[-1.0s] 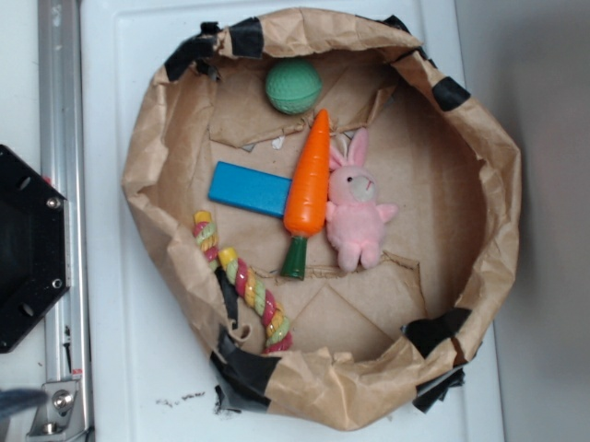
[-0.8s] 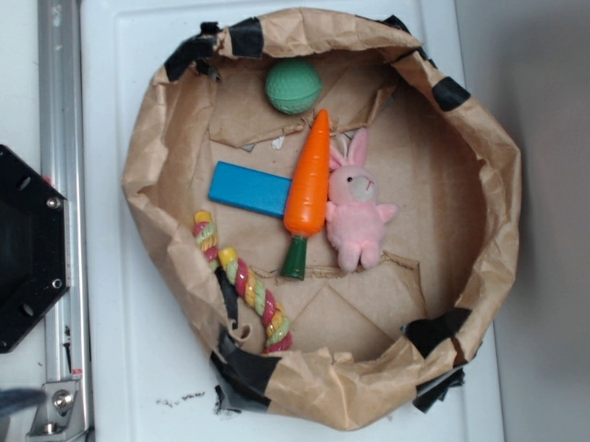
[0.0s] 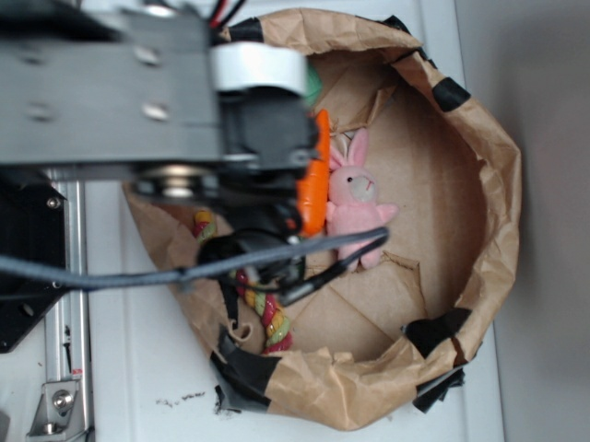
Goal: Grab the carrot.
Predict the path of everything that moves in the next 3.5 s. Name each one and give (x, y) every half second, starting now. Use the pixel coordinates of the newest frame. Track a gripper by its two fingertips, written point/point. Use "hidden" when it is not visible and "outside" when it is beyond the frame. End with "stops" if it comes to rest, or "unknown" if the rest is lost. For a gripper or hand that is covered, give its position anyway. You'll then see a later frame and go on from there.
orange toy carrot: (308, 192) (308, 192) (324, 183) (311, 172) (299, 163) (316, 164) (320, 168) (321, 170)
pink plush bunny: (357, 207) hidden (383, 203) (379, 200) (375, 198) stops
robot's right gripper: (211, 154)/(254, 251) (282, 180)/(326, 255) (306, 175)/(338, 242) (277, 172)/(296, 233) (273, 139)/(282, 224) (280, 133)/(288, 223) (282, 134)/(291, 224) (285, 136)/(293, 226)

